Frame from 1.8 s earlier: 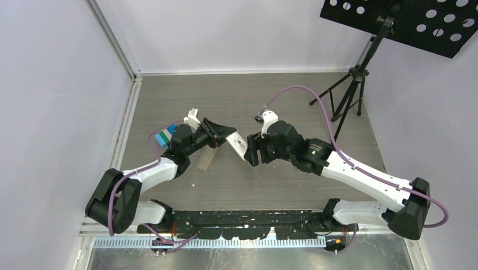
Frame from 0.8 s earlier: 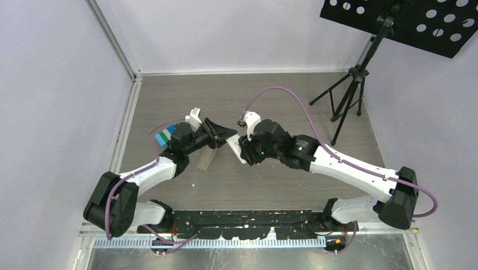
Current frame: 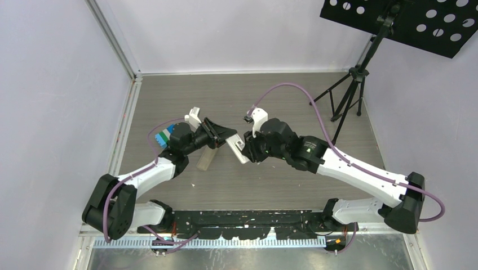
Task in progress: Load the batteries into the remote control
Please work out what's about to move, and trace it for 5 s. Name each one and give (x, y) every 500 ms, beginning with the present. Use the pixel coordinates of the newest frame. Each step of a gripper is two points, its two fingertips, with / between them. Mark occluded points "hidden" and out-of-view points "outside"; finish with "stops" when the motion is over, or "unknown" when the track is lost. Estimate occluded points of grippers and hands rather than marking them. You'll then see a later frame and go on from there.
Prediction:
white remote control: (237, 147) (237, 145) (237, 144) (237, 144) (237, 143) (238, 143) (238, 153) (240, 163) (244, 169) (247, 176) (246, 176)
small white battery cover: (241, 149) (241, 147) (240, 145) (240, 145) hidden (258, 188) (262, 192) (264, 195) stops
robot's left gripper: (235, 134)/(236, 131) (235, 130)/(236, 128) (235, 129)/(236, 127) (236, 129)/(236, 127) (236, 129)/(236, 126) (236, 129)/(237, 127) (234, 136)/(235, 133) (240, 157)/(242, 155) (243, 159)/(246, 157) (228, 169)/(239, 159) (216, 177)/(230, 165)
robot's right gripper: (243, 152)/(248, 148) (242, 150)/(246, 147) (242, 150)/(247, 147) (242, 149)/(247, 146) (238, 149)/(247, 144) (239, 146)/(253, 140) (247, 150)/(262, 146) (267, 182)/(282, 182) (272, 192)/(280, 193) (268, 194)/(280, 195) (267, 194)/(274, 195)

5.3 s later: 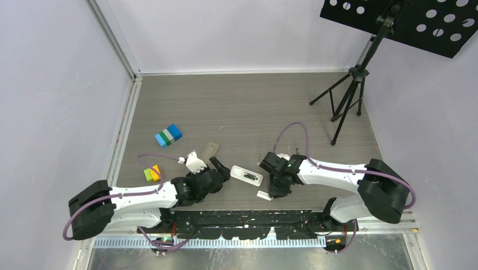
small white battery cover: (264, 195) (264, 195) (262, 188) (260, 182) (258, 176) (258, 166) (259, 156) (260, 149) (260, 147) (262, 141) (264, 134)
robot's left gripper: (212, 179)/(228, 169) (221, 179)/(238, 175) (238, 179)/(253, 180) (242, 177)/(253, 177) (243, 175)/(254, 175) (255, 172)/(255, 172) (255, 157)/(255, 158) (258, 147)/(258, 148) (259, 141)/(260, 147) (247, 137)/(261, 152) (259, 142)/(265, 140)
robot's right gripper: (271, 196)/(275, 196) (272, 194)/(272, 194) (266, 180)/(266, 180) (267, 176)/(267, 176) (266, 175)/(266, 175) (264, 173)/(264, 173) (265, 148)/(277, 157) (264, 135)/(267, 146) (260, 139)/(260, 141) (266, 126)/(266, 127) (264, 120)/(264, 121)

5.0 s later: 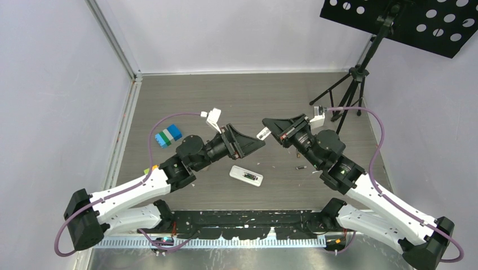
small white battery cover: (264, 134) (264, 136) (262, 144) (255, 156) (253, 163) (254, 167) (255, 175) (256, 184) (252, 176) (251, 173) (250, 173)
robot's left gripper: (258, 142)/(264, 141) (261, 138)/(263, 137) (259, 142)/(259, 142) (251, 160)/(252, 161) (251, 164)/(251, 164) (238, 150)/(249, 153) (212, 168)/(228, 167) (221, 167)/(233, 165) (220, 169)/(232, 167) (222, 173)/(230, 171) (229, 175)/(233, 174)
robot's right gripper: (264, 120)/(264, 121) (262, 123)/(262, 124) (263, 131)/(273, 137) (260, 161)/(270, 155) (257, 162)/(259, 161) (257, 164)/(258, 164) (258, 182)/(258, 182) (260, 182)/(260, 182) (253, 174)/(254, 174) stops

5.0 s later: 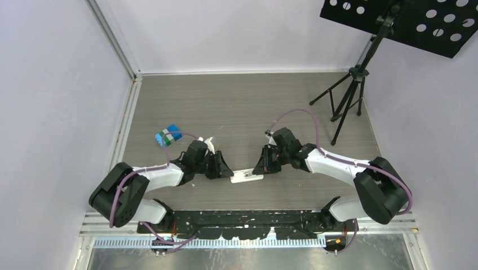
robot's left gripper: (229, 175)/(233, 174) (229, 174)/(234, 173) (229, 174)/(234, 173) (230, 174)/(234, 172) (230, 173)/(235, 172) (229, 172)/(234, 170) (228, 172)/(233, 171) (227, 172)/(232, 170) (221, 162)/(230, 161) (211, 162)/(222, 160) (193, 157)/(213, 155)
robot's right gripper: (255, 173)/(255, 173) (254, 170)/(255, 170) (253, 172)/(254, 172) (253, 172)/(254, 172) (254, 173)/(257, 173) (255, 174)/(260, 175) (256, 172)/(258, 173) (255, 173)/(257, 174) (252, 168)/(256, 168) (249, 175)/(250, 175) (241, 169)/(258, 162)

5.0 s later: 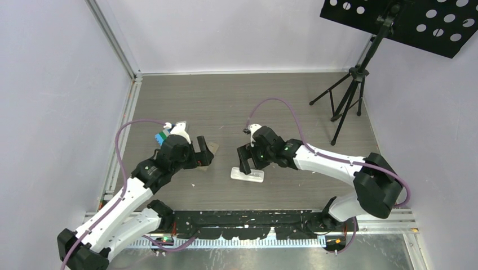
white remote control: (247, 175) (247, 175) (251, 168) (263, 140) (276, 122) stops
small white battery cover: (252, 175) (253, 174) (255, 172) (264, 144) (276, 126) hidden hidden hidden hidden hidden (276, 126)
beige remote control: (208, 157) (208, 157) (208, 157) (208, 157) (208, 157) (213, 160) (217, 163) stops
robot's left gripper: (192, 157)/(213, 154) (187, 157)/(209, 155) (188, 156)/(210, 155) (189, 152)/(211, 151) (192, 148)/(212, 145) (203, 151)/(217, 150) (215, 158)/(227, 160) (198, 157)/(218, 156) (193, 179)/(211, 169) (193, 178)/(209, 167) (183, 163)/(199, 151)
robot's right gripper: (241, 169)/(258, 161) (243, 179)/(255, 164) (246, 169)/(254, 161) (259, 136)/(270, 134) (269, 119)/(284, 119) (267, 115)/(285, 118) (247, 143)/(264, 143) (226, 144)/(241, 143) (220, 151)/(230, 149) (229, 162)/(236, 161) (221, 158)/(236, 148)

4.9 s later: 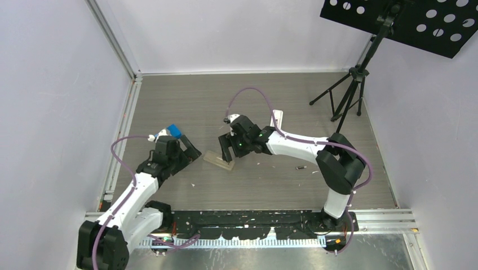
beige remote control: (219, 160) (219, 161) (217, 164) (215, 166) (222, 169) (230, 171) (234, 166) stops
robot's left gripper: (184, 165)/(200, 153) (184, 164)/(199, 152) (194, 163)/(206, 153) (207, 162)/(213, 156) (213, 161)/(215, 159) (223, 165)/(226, 164) (226, 161)/(229, 160) stops
robot's right gripper: (224, 159)/(239, 151) (219, 172)/(227, 157) (222, 168)/(227, 158) (219, 170)/(223, 160) (219, 172)/(225, 159) (241, 157)/(249, 157) (245, 162)/(250, 165) (241, 162)/(247, 166) stops

